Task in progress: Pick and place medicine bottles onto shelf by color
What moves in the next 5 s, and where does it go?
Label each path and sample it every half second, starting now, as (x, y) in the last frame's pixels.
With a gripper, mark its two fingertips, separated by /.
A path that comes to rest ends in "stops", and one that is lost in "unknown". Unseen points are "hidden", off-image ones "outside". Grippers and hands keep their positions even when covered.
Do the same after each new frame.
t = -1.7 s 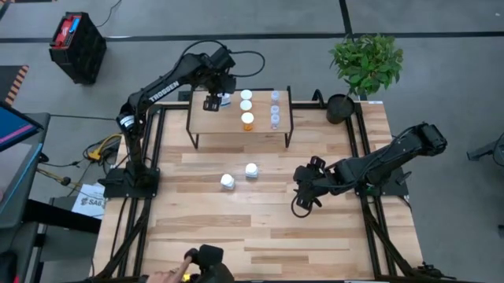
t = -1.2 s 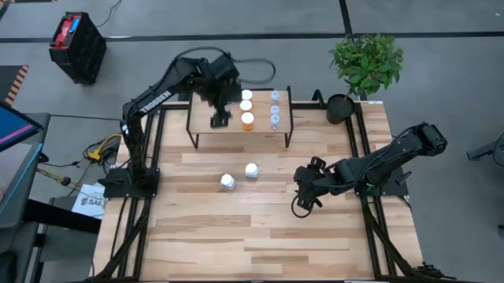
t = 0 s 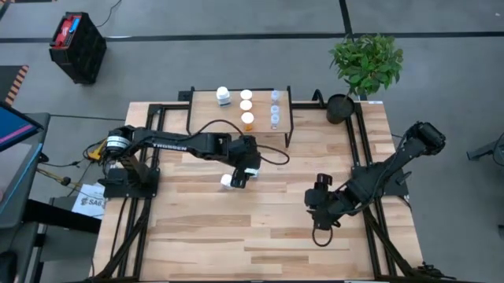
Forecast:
white medicine bottle with blue label: (251, 171) (251, 171) (251, 171) (251, 171) (247, 168) (237, 141) (227, 115) (225, 110) stops
robot's left gripper: (256, 159)/(254, 172) (255, 162)/(253, 175) (253, 164)/(250, 176) (249, 164)/(248, 174) (244, 168)/(243, 174) (222, 121)/(223, 128) (221, 107)/(221, 113) (221, 105)/(222, 113) (221, 103)/(221, 113) (220, 92)/(222, 104) (218, 149)/(217, 160)

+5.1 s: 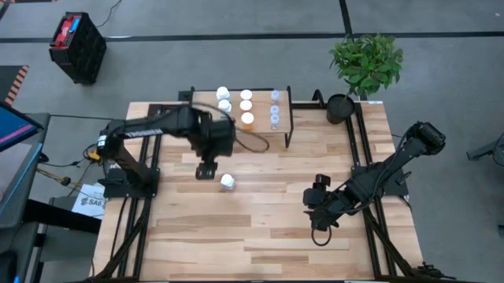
robot's left gripper: (217, 155)/(216, 167) (243, 169)/(244, 181) (234, 167)/(237, 178) (213, 173)/(216, 184) (201, 178)/(208, 187) (207, 163)/(212, 172) (205, 165)/(211, 174) (218, 171)/(224, 180) (219, 166)/(227, 173) (224, 165)/(232, 172) (225, 165)/(231, 170)

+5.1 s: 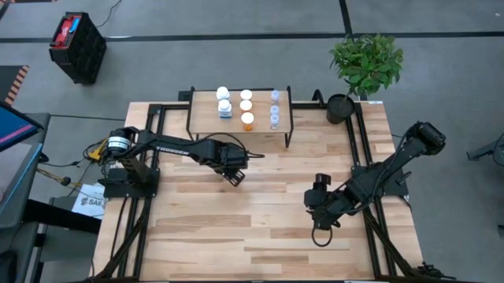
white medicine bottle with blue label: hidden (221, 175) hidden hidden (225, 118) (226, 118) (225, 119) (224, 119) hidden hidden hidden
robot's left gripper: (225, 166)/(230, 170) (221, 167)/(223, 173) (222, 131)/(220, 138) (225, 117)/(222, 124) (225, 116)/(222, 123) (227, 114)/(224, 122) (227, 110)/(221, 122) (228, 109)/(222, 122) (223, 139)/(219, 153) (220, 134)/(217, 147) (220, 124)/(218, 137)

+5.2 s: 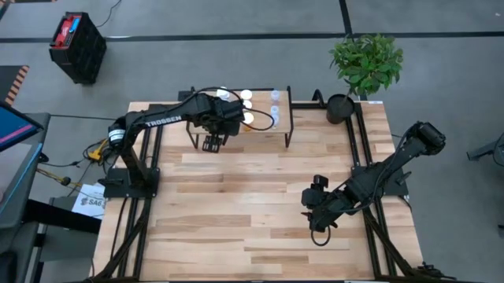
robot's left gripper: (220, 124)/(218, 137) (226, 121)/(224, 135) (231, 124)/(229, 137) (211, 131)/(210, 145) (199, 142)/(201, 156) (199, 151)/(200, 165) (201, 158)/(202, 171) (198, 160)/(197, 175) stops
robot's right gripper: (301, 213)/(303, 196) (301, 213)/(303, 196) (301, 213)/(303, 196) (299, 210)/(301, 193) (311, 182)/(307, 162) (329, 186)/(321, 168) (321, 181)/(316, 165) (316, 175)/(313, 160) stops

